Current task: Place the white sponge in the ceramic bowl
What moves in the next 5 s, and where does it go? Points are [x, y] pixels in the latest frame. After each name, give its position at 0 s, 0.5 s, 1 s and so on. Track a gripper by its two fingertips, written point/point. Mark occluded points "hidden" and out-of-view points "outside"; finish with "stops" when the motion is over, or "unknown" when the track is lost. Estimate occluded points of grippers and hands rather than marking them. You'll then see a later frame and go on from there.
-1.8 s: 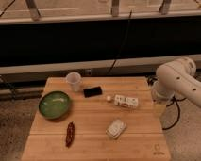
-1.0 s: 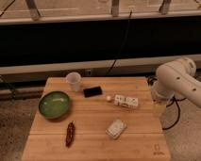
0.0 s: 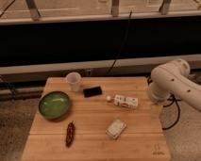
robot's right gripper: [153, 117]/[146, 94] [144, 120]/[134, 98] [138, 123]/[127, 102] [133, 126]/[121, 106] [130, 130]/[116, 111] [128, 134]/[113, 116] [128, 136]/[112, 120] [127, 138]/[111, 122] stops

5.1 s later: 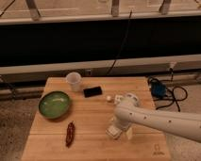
white sponge: [116, 129] [117, 129] [118, 130] [118, 131] [118, 132] [116, 128] [109, 121] [103, 117] [97, 114] [88, 110] [80, 108]
robot's right gripper: [127, 139]/[110, 123] [126, 139]/[110, 123] [124, 137]/[111, 125] [123, 136]/[113, 127] [118, 132]/[116, 130] [115, 127]/[114, 126] [109, 121]/[108, 120] [104, 119]/[103, 118] [97, 114]/[96, 113] [88, 111]/[86, 110] [81, 109]/[80, 108]

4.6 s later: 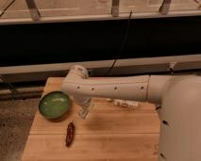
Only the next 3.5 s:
white sponge: [86, 110] [79, 107] [71, 105] [67, 104] [63, 103] [61, 103] [61, 104] [62, 105]
robot's right gripper: [87, 110]/[85, 110] [79, 108]/[77, 108] [71, 105]/[70, 105] [65, 103]/[64, 103] [63, 103]/[61, 103] [67, 104]/[55, 101] [70, 105]/[50, 100] [69, 105]/[49, 100]

